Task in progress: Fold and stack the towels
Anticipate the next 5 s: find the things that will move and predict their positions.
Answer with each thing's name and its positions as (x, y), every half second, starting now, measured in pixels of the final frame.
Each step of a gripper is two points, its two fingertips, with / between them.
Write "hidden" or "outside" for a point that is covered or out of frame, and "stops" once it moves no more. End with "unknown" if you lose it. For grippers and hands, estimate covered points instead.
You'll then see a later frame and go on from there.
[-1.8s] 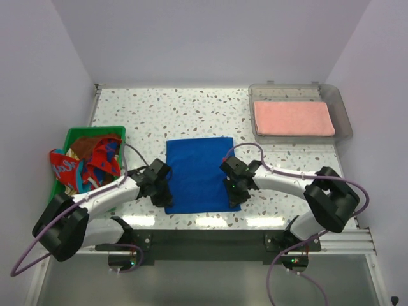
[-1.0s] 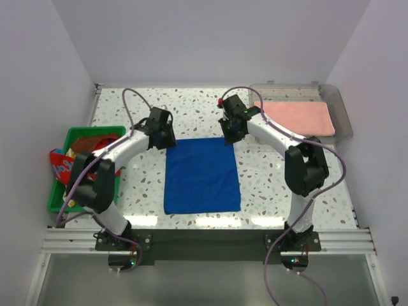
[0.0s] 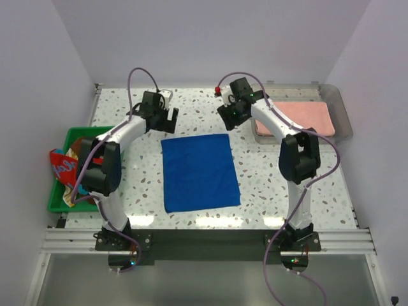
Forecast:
robot's left gripper: (156, 125)/(174, 129) (164, 125)/(176, 136) (166, 131)/(175, 141) (166, 137)/(171, 142) (165, 139)/(171, 144) (165, 140)/(167, 142) (166, 136)/(166, 136) (164, 133)/(164, 133) (161, 152)/(161, 152) (165, 167)/(165, 167) (163, 172)/(163, 172)
robot's right gripper: (228, 129)/(235, 124) (223, 135)/(228, 130) (222, 138)/(225, 134) (223, 137)/(223, 137) (223, 137)/(223, 137) (223, 137)/(223, 137) (225, 132)/(225, 132) (229, 128)/(229, 128) (234, 146)/(234, 146) (237, 162)/(237, 162) (237, 161)/(237, 161)

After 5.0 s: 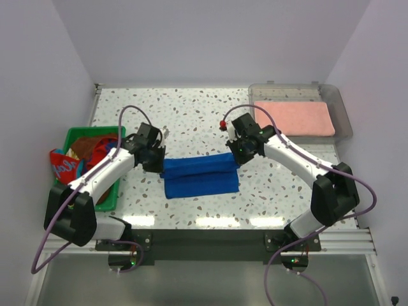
robot's left gripper: (163, 172)/(163, 172) (165, 181)/(165, 181) (164, 181)/(164, 181) (162, 177)/(162, 177) (164, 187)/(165, 187) (159, 184)/(170, 184) (159, 181)/(173, 179) (175, 187)/(182, 186) (166, 195)/(173, 193) (159, 195)/(173, 190) (159, 200)/(171, 196)
robot's right gripper: (237, 163)/(237, 163) (239, 173)/(239, 173) (239, 175)/(239, 175) (239, 173)/(239, 173) (238, 180)/(238, 180) (235, 187)/(239, 184) (229, 192)/(234, 188) (222, 188)/(228, 186) (235, 189)/(240, 188) (238, 184)/(248, 184) (235, 191)/(243, 193)

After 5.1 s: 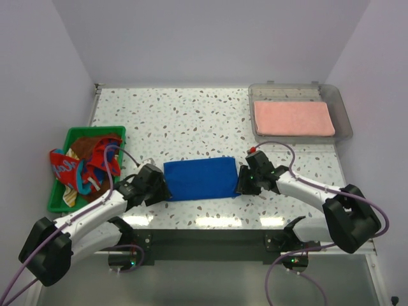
robot's left gripper: (160, 200)/(171, 195) (163, 199)/(172, 196) (165, 199)/(169, 197) (166, 197)/(169, 196) (167, 186)/(167, 186) (165, 168)/(166, 168) (164, 196)/(165, 195) stops
robot's right gripper: (234, 191)/(242, 192) (234, 192)/(240, 193) (237, 194)/(239, 194) (239, 195)/(239, 195) (240, 188)/(240, 188) (236, 163)/(237, 163) (239, 179)/(239, 179) (235, 188)/(237, 188) (226, 186)/(236, 189) (224, 189)/(232, 191) (226, 183)/(226, 183)

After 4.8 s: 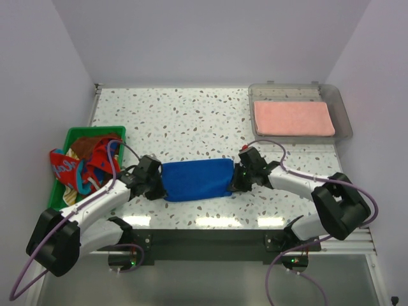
robot's left gripper: (166, 196)/(167, 195) (165, 196)/(165, 196) (159, 199)/(169, 195) (161, 185)/(168, 183) (164, 197)/(167, 196) (164, 197)/(168, 195) (156, 184)/(172, 179) (196, 169)/(215, 172) (230, 188)/(241, 195) (225, 192)/(236, 198) (227, 193)/(227, 193)
robot's right gripper: (227, 190)/(228, 190) (232, 184)/(233, 184) (240, 190)/(249, 191) (227, 182)/(232, 182) (233, 188)/(237, 188) (227, 166)/(230, 166) (234, 162)/(245, 162) (261, 171)/(282, 176) (258, 178)/(279, 184) (256, 178)/(275, 185) (248, 176)/(265, 185)

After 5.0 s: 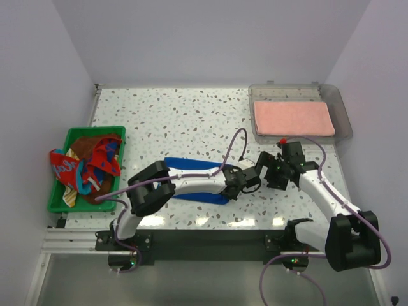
blue towel: (197, 180) (198, 180) (201, 181) (204, 182) (207, 182) (212, 182) (216, 168) (236, 134) (260, 115) (276, 116) (284, 118)
robot's left gripper: (227, 192)/(227, 192) (230, 189)/(230, 189) (225, 183)/(225, 183) (234, 186)/(234, 186) (240, 183)/(240, 183) (232, 184)/(244, 188) (204, 161)/(226, 162) (135, 150)/(156, 144) (127, 164)/(149, 159) stops
robot's right gripper: (249, 177)/(266, 185) (234, 173)/(246, 185) (225, 170)/(234, 181) (227, 170)/(237, 182) (231, 175)/(239, 185) (238, 180)/(239, 181) (236, 163)/(237, 163) (244, 108)/(245, 108) (286, 106)/(286, 106) (303, 105)/(304, 104) (309, 107)/(309, 107)

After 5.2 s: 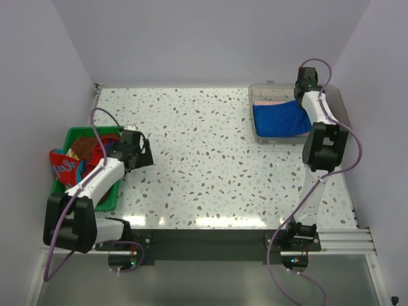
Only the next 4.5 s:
red and blue patterned towel: (87, 165) (87, 165) (87, 165) (87, 164) (100, 127) (157, 108) (206, 145) (226, 194) stops
robot's left gripper: (126, 165)/(148, 161) (127, 160)/(149, 156) (89, 152)/(109, 139) (93, 163)/(104, 154) (94, 137)/(94, 137) (152, 77)/(152, 77) (214, 194)/(219, 197) (203, 174)/(218, 177) (214, 153)/(227, 155) (209, 159)/(218, 160)
robot's right gripper: (309, 109)/(314, 108) (310, 110)/(332, 111) (238, 137)/(260, 134) (231, 156)/(253, 152) (234, 160)/(255, 155) (240, 152)/(263, 148) (259, 149)/(284, 148) (250, 162)/(268, 161) (244, 169)/(256, 169) (246, 175)/(249, 175)

